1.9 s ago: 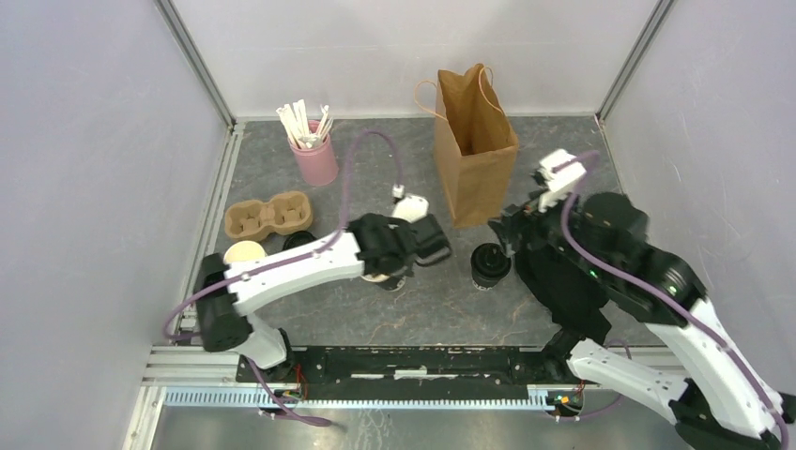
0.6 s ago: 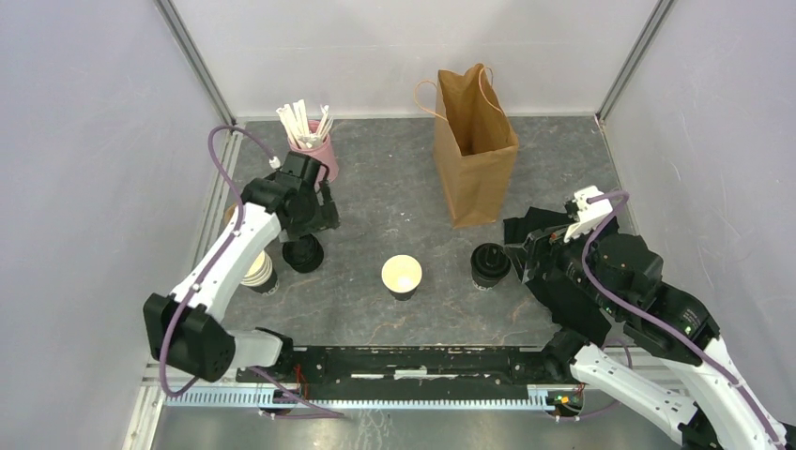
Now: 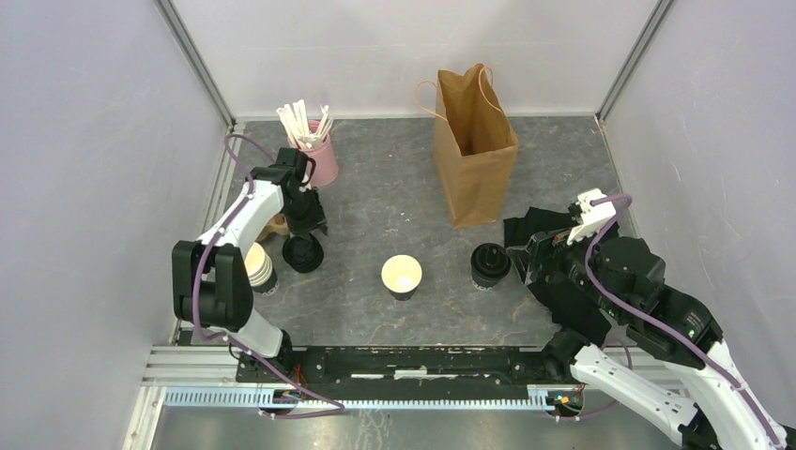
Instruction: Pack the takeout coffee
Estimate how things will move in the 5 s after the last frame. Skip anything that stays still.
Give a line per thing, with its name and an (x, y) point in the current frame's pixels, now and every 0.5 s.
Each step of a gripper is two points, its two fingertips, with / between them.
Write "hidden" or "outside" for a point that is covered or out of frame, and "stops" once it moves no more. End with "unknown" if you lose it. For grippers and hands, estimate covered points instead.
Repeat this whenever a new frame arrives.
black plastic lid: (302, 252) (301, 252) (297, 249) (292, 246) (341, 212) (379, 208) (390, 214) (397, 228) (403, 252) (408, 273) (402, 270)
robot's left gripper: (312, 239)/(326, 234) (314, 239)/(321, 236) (313, 244)/(316, 244) (306, 239)/(307, 238) (349, 186)/(350, 185) (379, 204)/(379, 203) (390, 212)/(390, 211) (394, 212)/(394, 211) (377, 217)/(387, 208) (351, 242)/(373, 229) (330, 247)/(354, 232)
robot's right gripper: (507, 247)/(545, 233) (509, 248)/(546, 233) (506, 247)/(544, 231) (506, 247)/(544, 230) (446, 251)/(472, 229) (399, 221)/(412, 207) (393, 219)/(402, 210) (394, 220)/(400, 214) (410, 242)/(425, 232) (402, 286)/(420, 264) (395, 278)/(414, 255)

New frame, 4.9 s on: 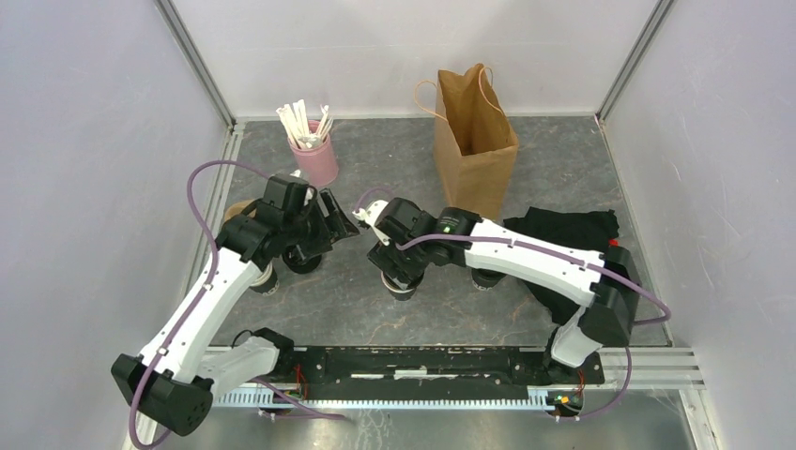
robot's left gripper: (333, 246)/(357, 231) (320, 243)/(343, 227) (319, 243)/(342, 226) (328, 246)/(352, 230) (369, 268)/(383, 257) (379, 280)/(388, 274) (382, 280)/(390, 275) (380, 265)/(398, 256) (388, 282)/(400, 277) (386, 269)/(401, 262) (389, 272)/(397, 267)
robot's right gripper: (397, 278)/(415, 256) (393, 278)/(411, 255) (394, 281)/(412, 258) (388, 277)/(412, 247) (425, 272)/(448, 261) (409, 271)/(425, 264) (409, 275)/(421, 269) (411, 268)/(426, 260) (404, 261)/(418, 253) (416, 260)/(436, 251) (416, 273)/(429, 269)

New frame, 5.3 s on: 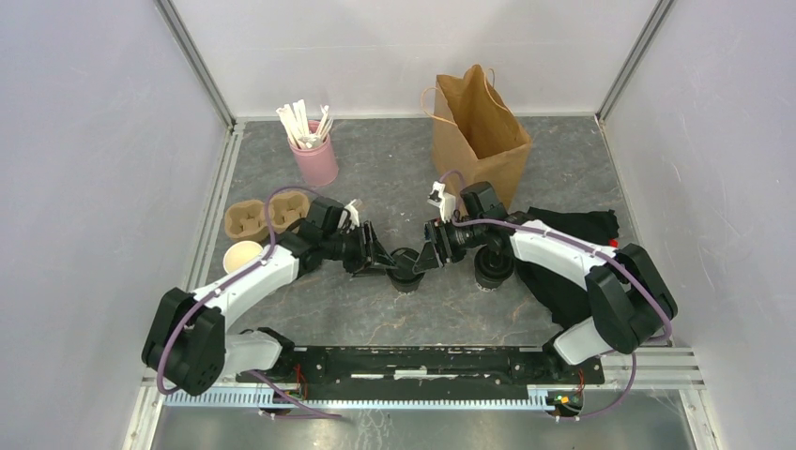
robot's left gripper: (385, 273)/(396, 267) (376, 267)/(385, 261) (378, 270)/(386, 264) (377, 273)/(385, 268) (377, 248)/(395, 240) (384, 246)/(397, 241) (375, 266)/(393, 259) (381, 277)/(390, 272) (385, 283)/(394, 278) (385, 288)/(394, 283) (381, 274)/(396, 269)
robot's right gripper: (416, 269)/(429, 264) (416, 269)/(429, 263) (416, 269)/(428, 263) (415, 268)/(428, 263) (409, 255)/(426, 248) (412, 256)/(423, 253) (407, 254)/(423, 249) (413, 262)/(429, 255) (412, 266)/(427, 261) stops

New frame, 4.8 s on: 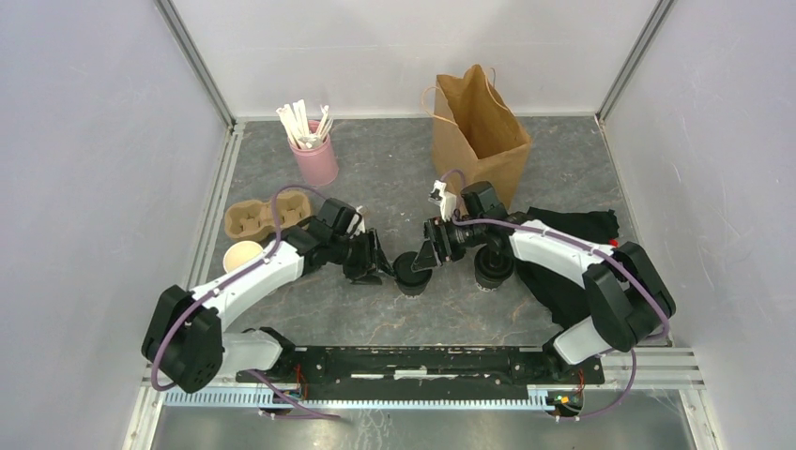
black paper coffee cup: (413, 273) (414, 276) (415, 278) (416, 279) (420, 280) (444, 287) (456, 290) stops
black plastic lid: (413, 269) (414, 272) (415, 275) (416, 275) (420, 277) (444, 283) (456, 286) stops
robot's left gripper: (382, 282)/(395, 276) (368, 259)/(390, 253) (355, 254)/(380, 249) (349, 255)/(375, 253) (345, 259)/(372, 258) (351, 255)/(377, 255) (354, 256)/(380, 254) (353, 247)/(378, 238) (341, 237)/(368, 225) (313, 205)/(346, 198) (286, 204)/(306, 194)
robot's right gripper: (414, 269)/(428, 263) (412, 263)/(433, 250) (403, 271)/(426, 246) (401, 280)/(425, 254) (404, 280)/(425, 261) (441, 293)/(465, 275) (438, 286)/(468, 263) (446, 242)/(479, 220) (468, 146)/(507, 133) (440, 157)/(473, 146) (439, 182)/(466, 166)

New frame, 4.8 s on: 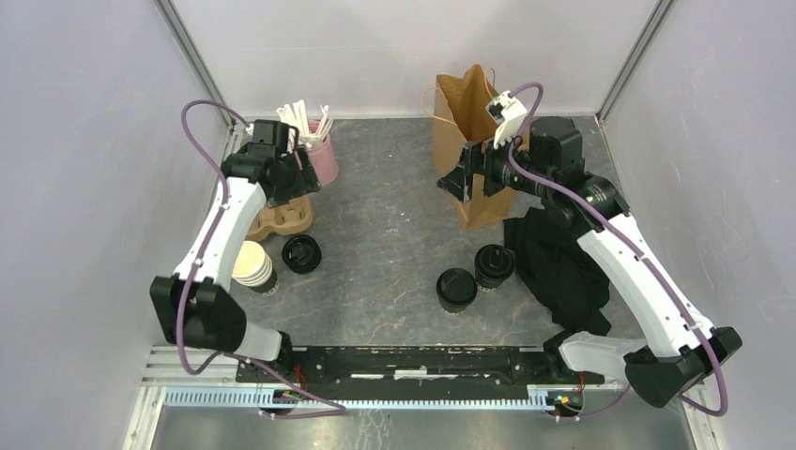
robot's left gripper: (289, 200)/(315, 190) (292, 206)/(310, 197) (301, 210)/(311, 206) (302, 207)/(308, 204) (297, 204)/(304, 201) (300, 208)/(311, 204) (303, 209)/(309, 206) (301, 206)/(309, 203) (301, 207)/(311, 203) (303, 208)/(308, 206) (300, 201)/(303, 200)
robot's right gripper: (439, 181)/(467, 166) (443, 179)/(470, 160) (438, 183)/(463, 162) (432, 185)/(456, 165) (430, 188)/(452, 167) (429, 188)/(452, 167) (429, 188)/(452, 167) (429, 191)/(452, 171) stops

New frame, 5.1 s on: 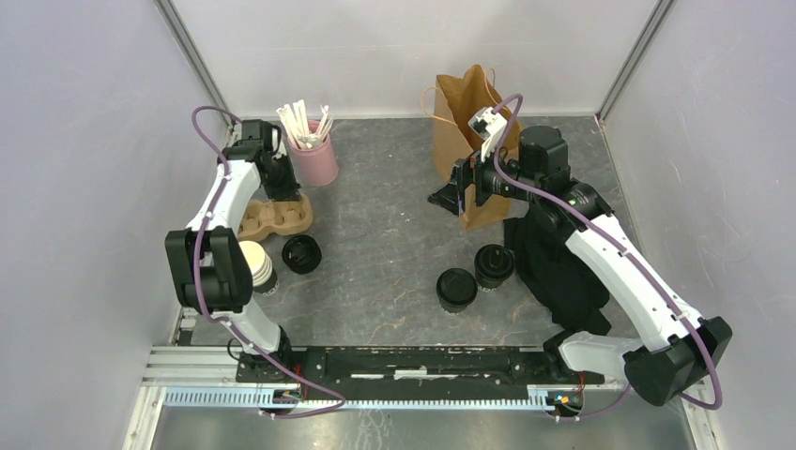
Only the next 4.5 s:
robot's left gripper: (300, 198)/(300, 198) (294, 206)/(309, 202) (306, 213)/(314, 212) (307, 210)/(312, 210) stops
robot's right gripper: (429, 197)/(451, 176) (397, 202)/(415, 181) (395, 205)/(415, 184) (395, 205)/(415, 184) (395, 205)/(415, 184) (395, 205)/(415, 184) (395, 205)/(415, 184) (393, 203)/(412, 181) (347, 209)/(366, 195) (330, 211)/(347, 208)

